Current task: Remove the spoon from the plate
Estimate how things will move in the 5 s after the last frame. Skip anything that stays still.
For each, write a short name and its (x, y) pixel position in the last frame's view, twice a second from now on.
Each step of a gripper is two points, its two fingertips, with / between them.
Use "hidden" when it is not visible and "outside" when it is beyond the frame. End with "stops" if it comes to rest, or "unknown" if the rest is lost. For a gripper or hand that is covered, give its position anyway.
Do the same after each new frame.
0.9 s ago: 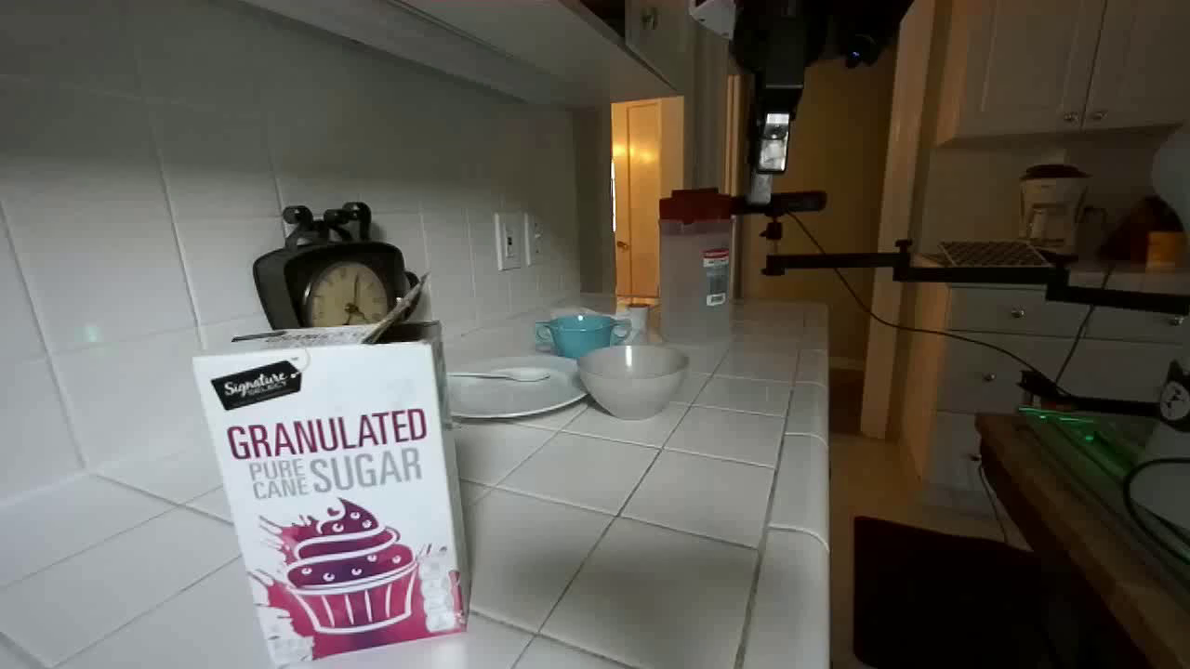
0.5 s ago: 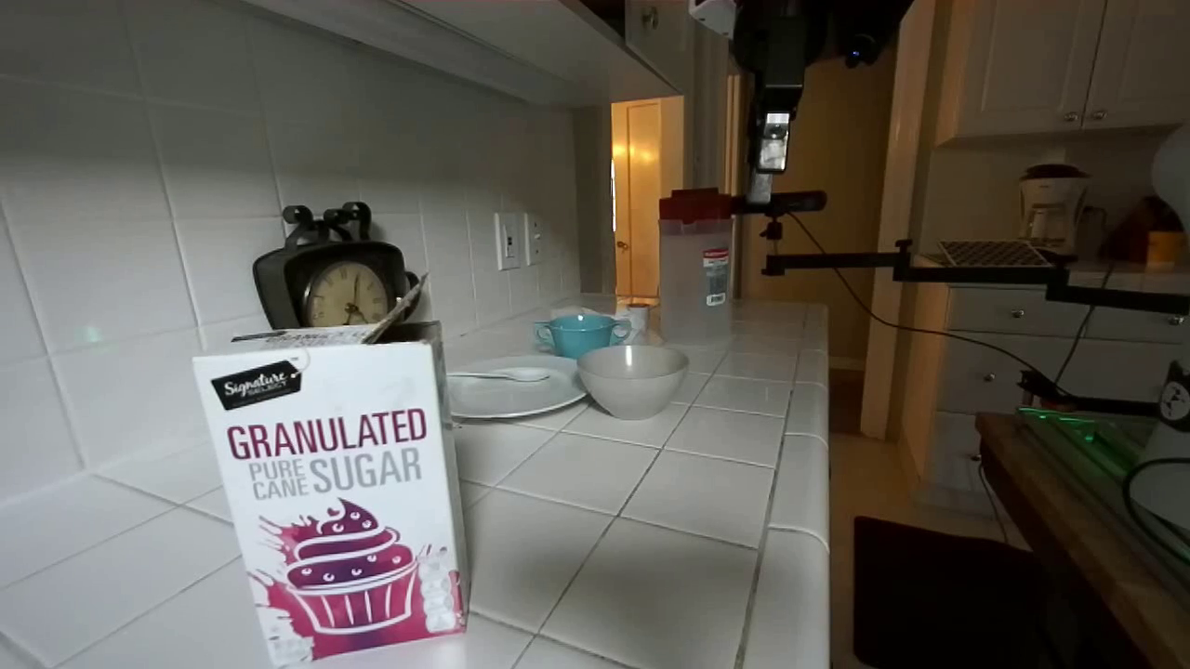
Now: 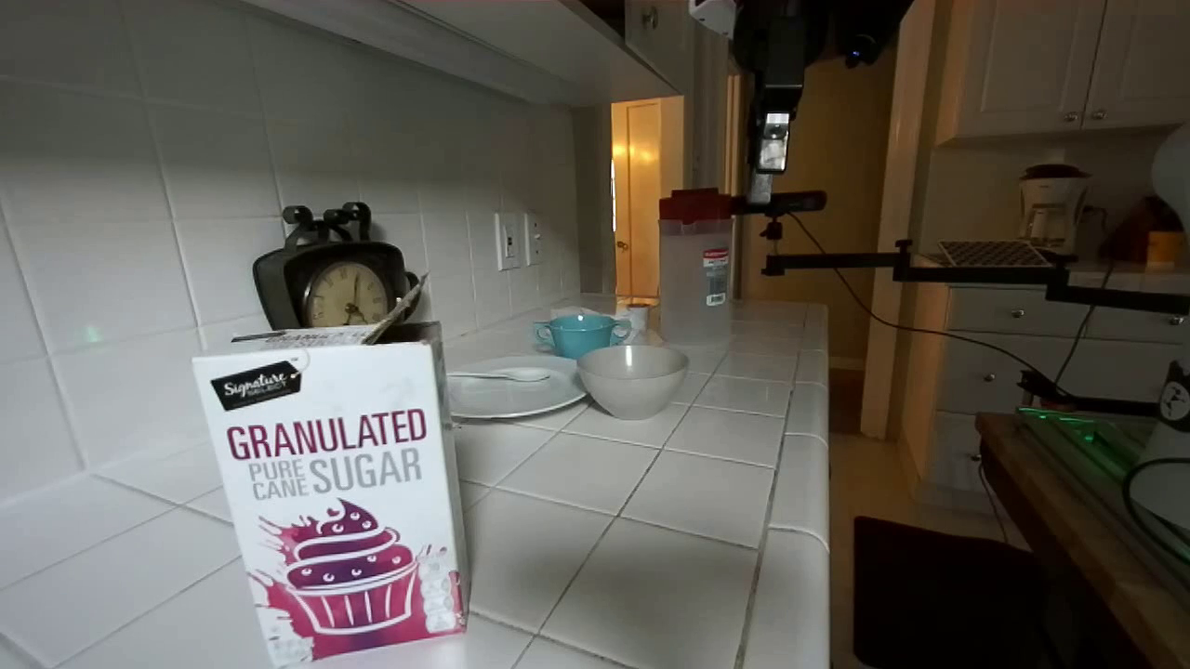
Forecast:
gripper: (756, 202)/(768, 176) (709, 218)/(707, 199) (609, 265)/(599, 270) (546, 277)/(541, 295) (544, 276)/(539, 294) (522, 288)/(521, 309) (504, 309)/(504, 335) (486, 325)/(486, 354) (477, 342)/(477, 370) (475, 359)/(475, 384) (471, 369)/(471, 382)

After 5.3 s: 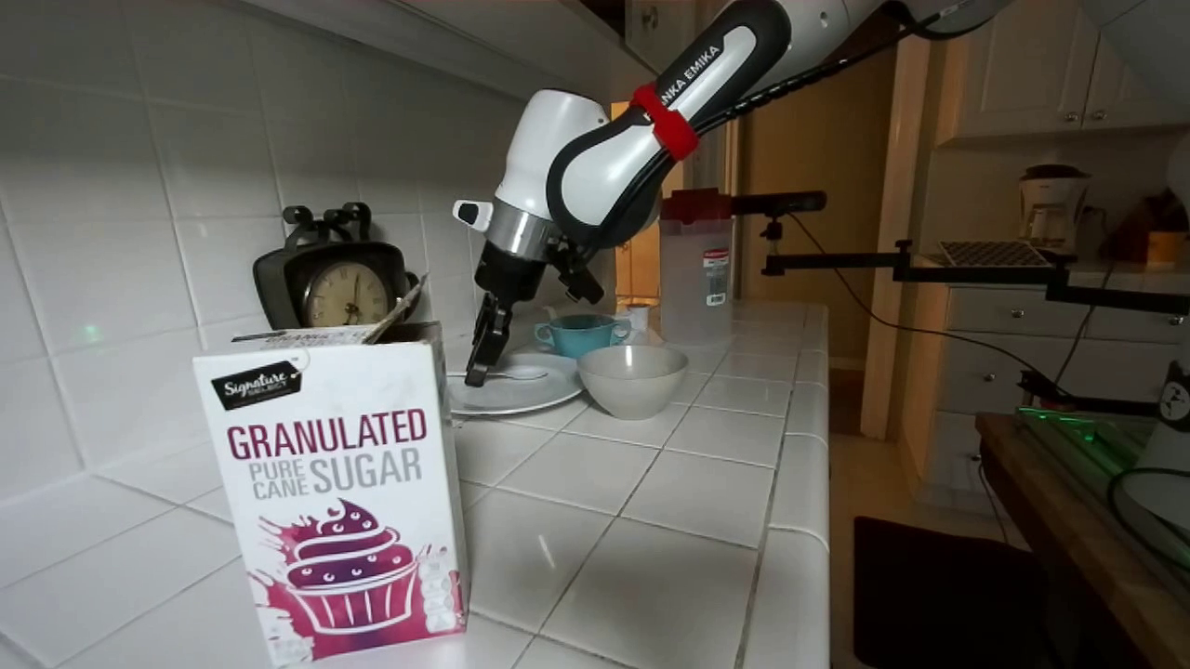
white plastic spoon: (504, 375) (497, 374) (514, 341) (532, 305) (556, 308) (578, 313) (572, 319) stops
gripper: (471, 371)/(471, 382) (465, 375)/(465, 378) (464, 310)/(464, 314) (505, 296)/(505, 299) (549, 308)/(548, 310) (555, 305)/(554, 308) (552, 310)/(550, 313) (555, 293)/(550, 311) (538, 255)/(532, 287) (558, 216)/(566, 240) (594, 226)/(613, 244)

